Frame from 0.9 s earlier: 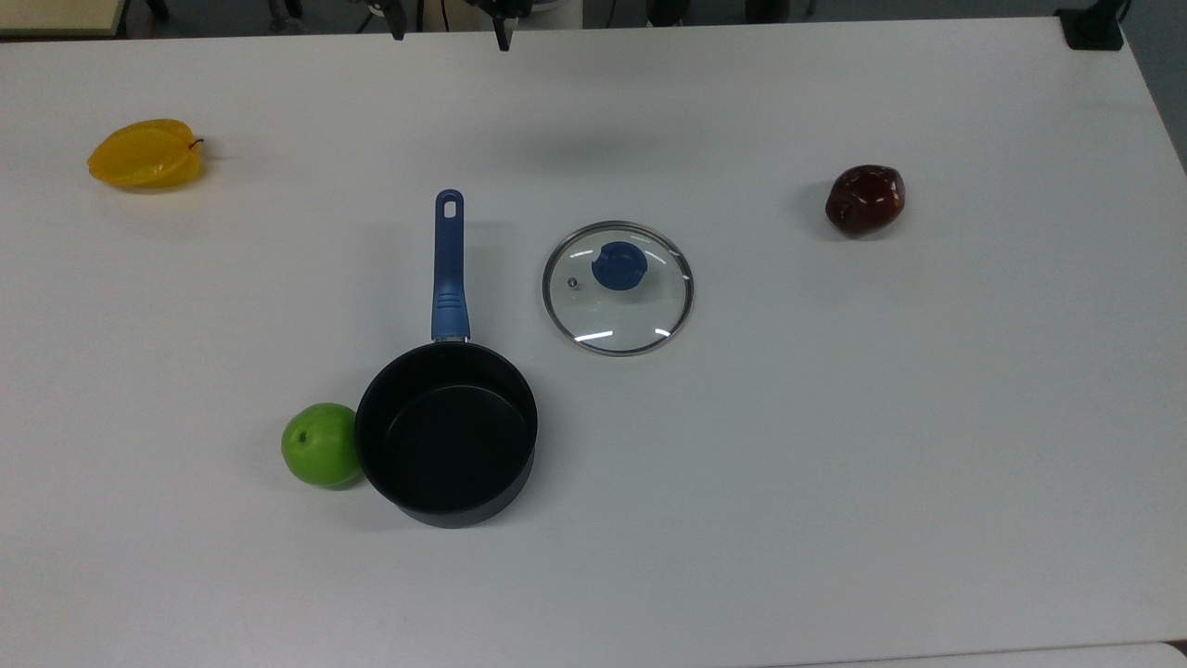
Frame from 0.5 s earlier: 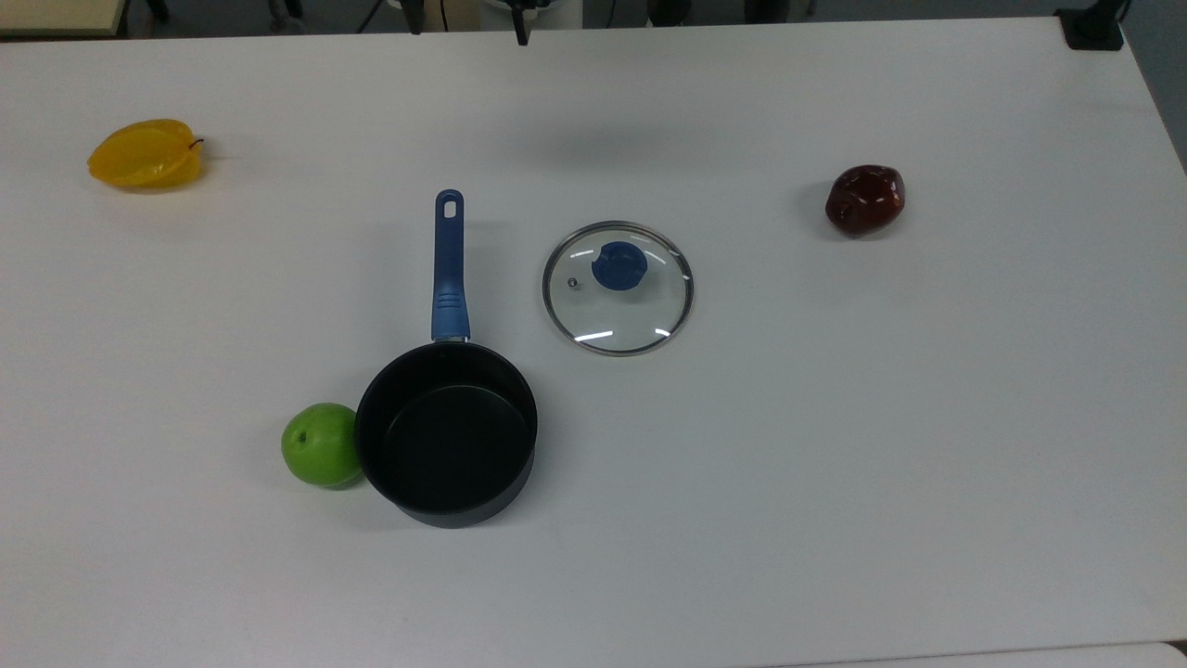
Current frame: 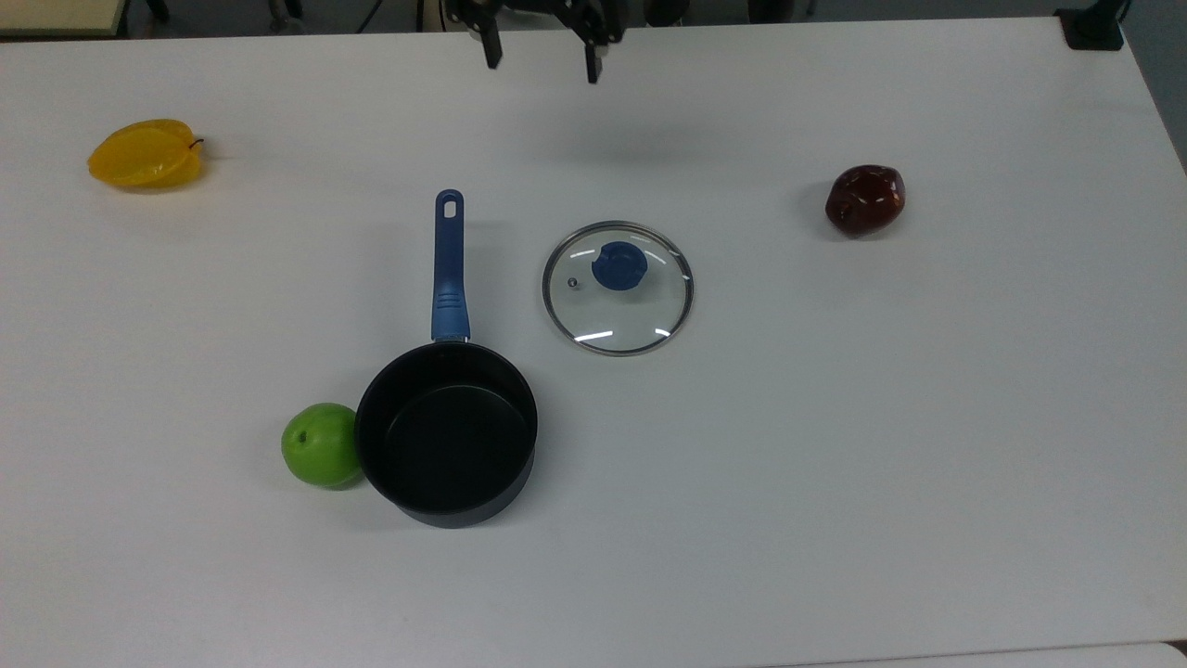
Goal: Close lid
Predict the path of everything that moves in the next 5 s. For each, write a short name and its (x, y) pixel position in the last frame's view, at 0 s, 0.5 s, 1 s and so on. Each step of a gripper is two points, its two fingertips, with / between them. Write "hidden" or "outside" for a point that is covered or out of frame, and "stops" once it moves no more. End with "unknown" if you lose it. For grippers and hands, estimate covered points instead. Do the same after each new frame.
glass lid with blue knob: (618, 288) (618, 288) (618, 288) (618, 288) (618, 288) (618, 288) (621, 289) (609, 285) (604, 270) (572, 270) (510, 300)
gripper: (501, 70)/(591, 82) (556, 158)/(639, 177) (575, 217)/(646, 244) (579, 244)/(647, 271) (583, 253)/(649, 280) (591, 267)/(645, 290) (597, 273)/(642, 291) (591, 270)/(637, 289) (580, 249)/(626, 273) (555, 233)/(603, 258) (474, 269)/(516, 300)

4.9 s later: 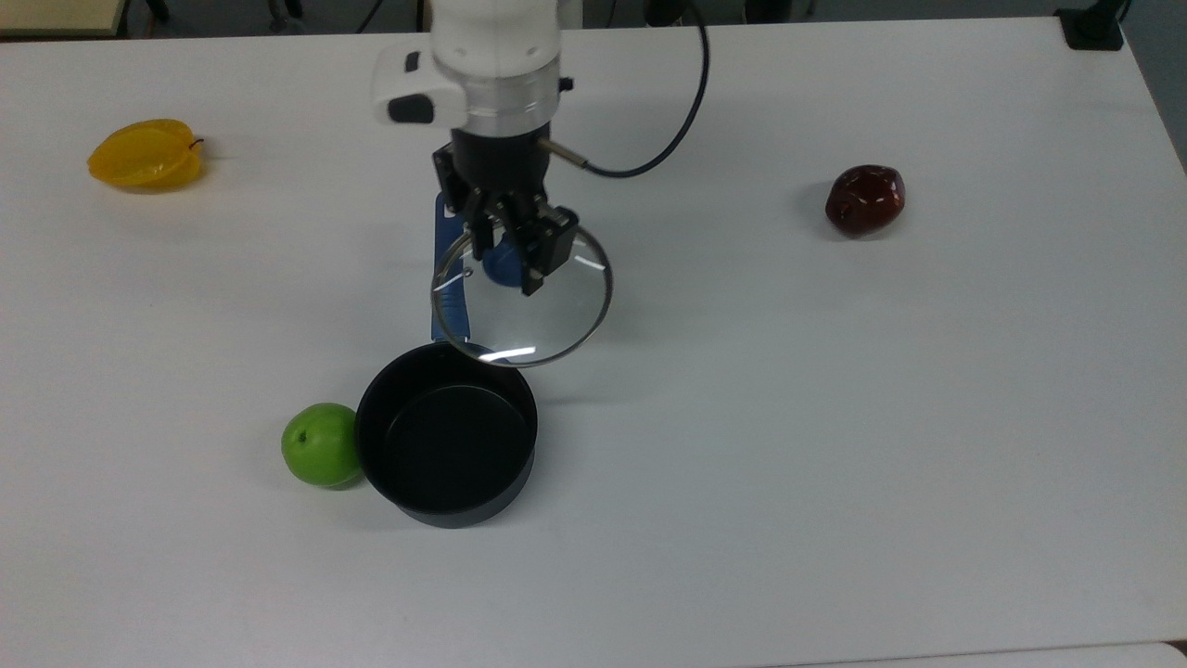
glass lid with blue knob: (521, 289) (470, 338) (460, 361) (460, 378) (459, 393) (465, 404) (471, 417) (457, 422) (447, 423) stops
gripper: (491, 256)/(535, 286) (428, 314)/(466, 347) (424, 326)/(463, 359) (424, 346)/(463, 380) (424, 361)/(461, 396) (425, 376)/(463, 412) (428, 397)/(465, 433) (414, 397)/(451, 434) (407, 397)/(444, 433) (419, 398)/(462, 433) (411, 398)/(455, 432)

